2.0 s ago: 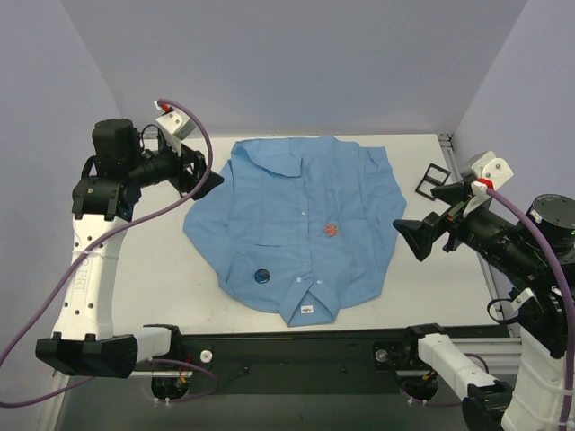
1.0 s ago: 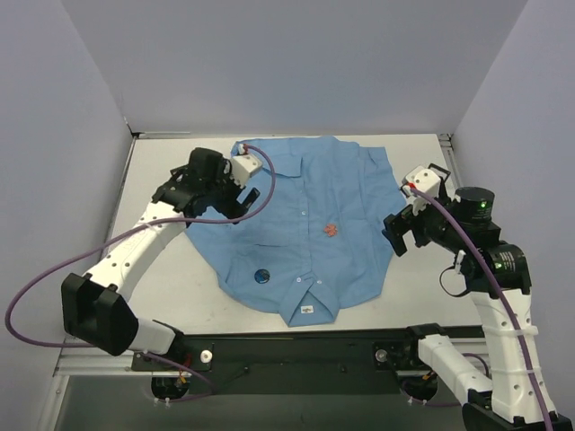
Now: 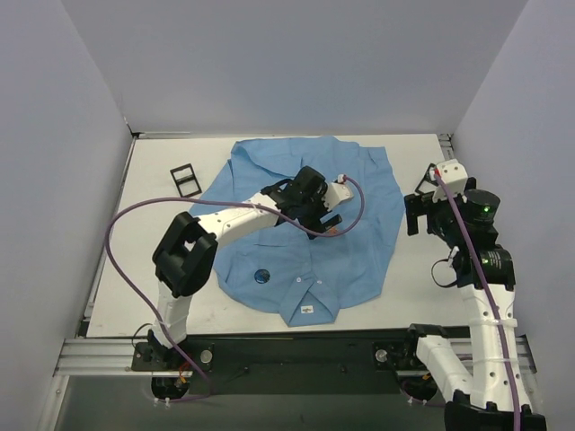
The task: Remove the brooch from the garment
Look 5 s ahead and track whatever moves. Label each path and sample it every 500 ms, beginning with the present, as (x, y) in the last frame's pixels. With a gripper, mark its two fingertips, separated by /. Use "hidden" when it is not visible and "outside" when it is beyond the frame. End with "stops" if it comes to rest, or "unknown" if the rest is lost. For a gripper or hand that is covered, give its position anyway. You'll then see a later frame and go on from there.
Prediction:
robot's left gripper: (310, 207)/(322, 231) (321, 217)/(332, 241) (321, 218)/(332, 242) (324, 221)/(333, 239) (326, 225)/(333, 239) (326, 226)/(332, 237) (321, 223)/(327, 232) (323, 226)/(332, 240) stops
robot's right gripper: (407, 211)/(447, 200) (411, 210)/(451, 202) (412, 210)/(452, 203) (413, 210)/(453, 203) (413, 210)/(453, 204) (413, 210)/(452, 204) (395, 216)/(429, 203) (387, 220)/(419, 203) stops

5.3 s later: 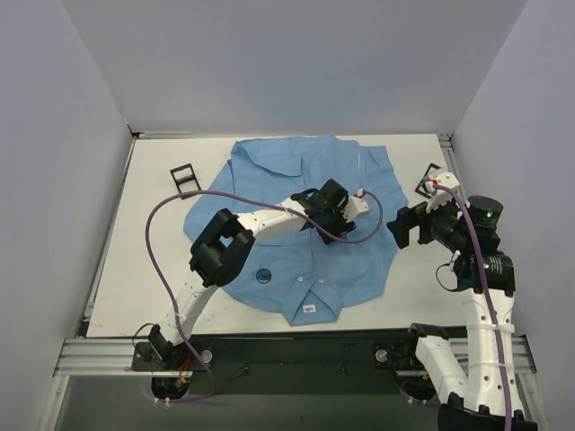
blue button-up shirt: (299, 224) (301, 223) (303, 223) (303, 223) (303, 226) (304, 229) (306, 232) (308, 235) stops
robot's left gripper: (328, 226)/(335, 240) (331, 227)/(336, 237) (330, 227)/(335, 235) (329, 230)/(333, 236) (332, 235)/(336, 241) stops
robot's right gripper: (388, 223)/(421, 207) (389, 223)/(421, 207) (389, 223)/(421, 207) (377, 231)/(403, 210) (364, 255)/(373, 230) (355, 253)/(360, 229) (348, 240)/(352, 220) (345, 243)/(347, 227) (344, 238)/(345, 229) (342, 241)/(342, 235) (342, 242)/(342, 239)

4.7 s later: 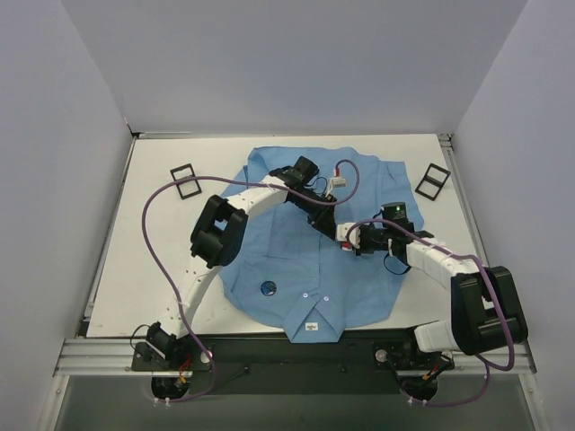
robot's left gripper: (337, 238)/(339, 240) (335, 234)/(338, 237) (321, 215)/(326, 224) (323, 215)/(327, 226) (328, 220)/(330, 230) (327, 224)/(329, 233) (329, 224)/(331, 232) (331, 223)/(332, 230) (334, 222)/(336, 228) (339, 224)/(340, 230) (342, 232)/(343, 235)

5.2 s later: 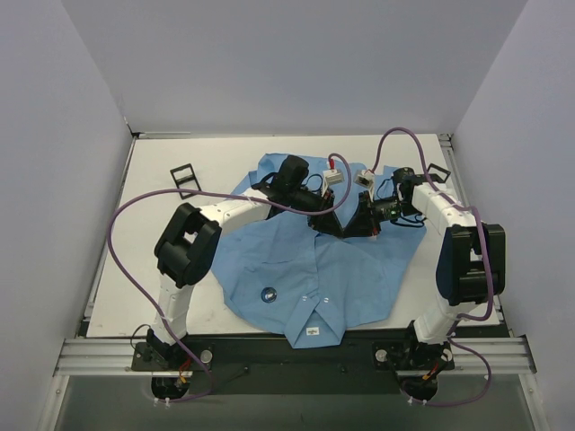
robot's left gripper: (342, 232)/(343, 234) (343, 230)/(344, 233) (337, 229)/(337, 229) (325, 237)/(328, 242) (328, 247)/(332, 255) (324, 249)/(329, 257) (295, 231)/(302, 236) (285, 228)/(292, 233) (279, 224)/(286, 229) (272, 222)/(280, 228) (270, 226)/(277, 232)
robot's right gripper: (342, 235)/(342, 234) (343, 235)/(343, 231) (346, 236)/(347, 230) (368, 228)/(371, 220) (371, 236)/(375, 227) (370, 241)/(374, 230) (344, 241)/(347, 231) (329, 246)/(333, 235) (325, 252)/(329, 240) (325, 251)/(326, 248) (326, 250)/(327, 246)

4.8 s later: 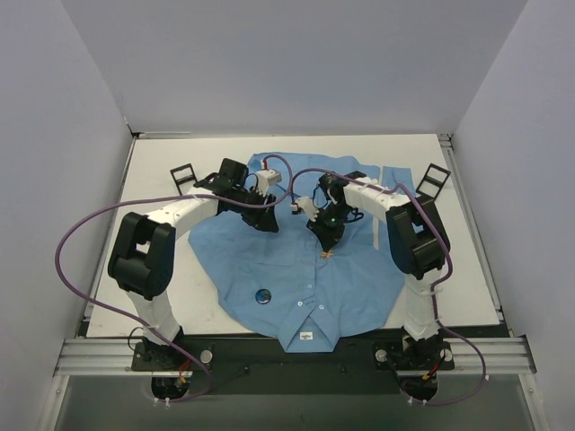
orange-gold leaf brooch: (326, 253) (326, 253) (326, 253) (327, 252) (327, 249) (325, 241) (324, 236) stops
robot's left gripper: (271, 225)/(278, 230) (270, 227)/(277, 233) (268, 226)/(275, 232) (269, 226)/(275, 232) (272, 224)/(279, 228) (298, 227)/(304, 229) (316, 229)/(322, 230) (320, 232)/(325, 233) (323, 233)/(326, 234) stops
robot's right gripper: (325, 251)/(326, 249) (332, 247)/(334, 239) (338, 257)/(339, 247) (336, 256)/(336, 250) (336, 250)/(336, 247) (335, 242)/(335, 239) (336, 234)/(336, 232) (336, 233)/(336, 231) (336, 233)/(336, 230) (336, 233)/(336, 230) (335, 238)/(337, 230)

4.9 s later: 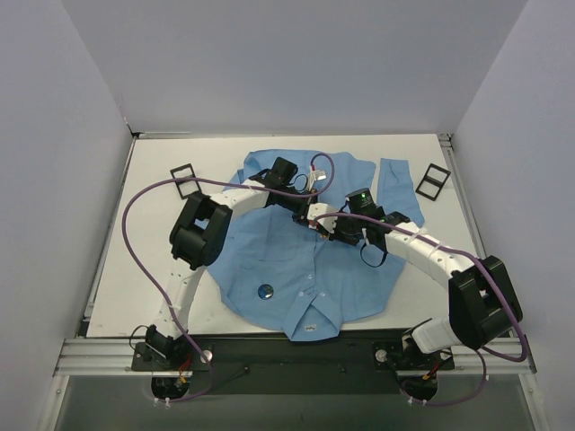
orange-gold leaf brooch: (324, 235) (329, 230) (333, 225) (332, 226) (332, 226) (331, 226) (331, 225) (332, 220) hidden (334, 220) (334, 223)
robot's left gripper: (326, 232)/(326, 232) (326, 224)/(326, 224) (331, 224)/(331, 224) (332, 222)/(332, 222) (332, 223)/(332, 223) (332, 223)/(332, 223) (332, 222)/(333, 223) (322, 217)/(327, 224) (324, 235)/(325, 236) (315, 235)/(315, 235) (307, 224)/(311, 231)
robot's right gripper: (336, 235)/(337, 231) (341, 213)/(345, 203) (337, 219)/(339, 213) (335, 222)/(337, 217) (335, 222)/(336, 217) (333, 223)/(334, 218) (333, 223)/(333, 221) (335, 219)/(336, 217) (334, 213)/(335, 212) (336, 217)/(337, 215) (336, 222)/(337, 220)

